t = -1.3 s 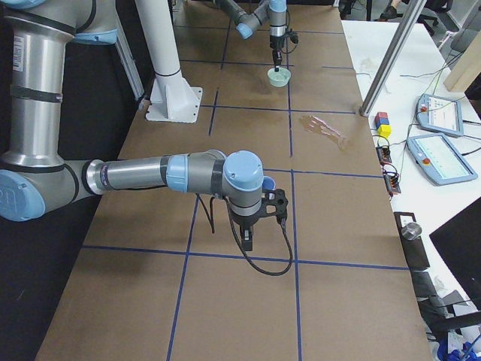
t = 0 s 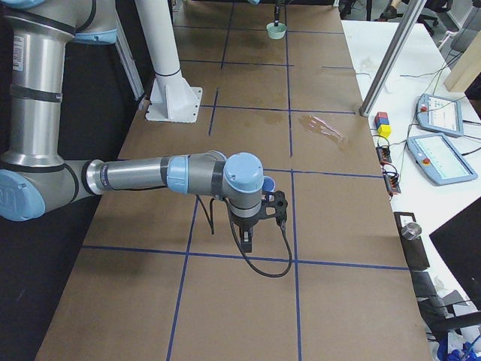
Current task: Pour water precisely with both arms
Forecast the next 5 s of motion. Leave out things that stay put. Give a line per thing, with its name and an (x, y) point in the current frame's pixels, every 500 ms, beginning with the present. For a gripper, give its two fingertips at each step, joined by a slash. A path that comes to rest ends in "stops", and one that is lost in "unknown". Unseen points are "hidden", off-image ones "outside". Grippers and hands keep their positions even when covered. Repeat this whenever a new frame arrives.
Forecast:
light green bowl: (276, 31) (274, 33) (273, 35) (271, 38) (268, 42) stops
robot's left gripper: (276, 28)/(276, 28) (273, 28)/(273, 28) (273, 30)/(273, 30) (271, 36)/(271, 36) (268, 40)/(268, 40) (269, 39)/(269, 41) (275, 31)/(274, 34) (280, 14)/(278, 18) outside outside outside

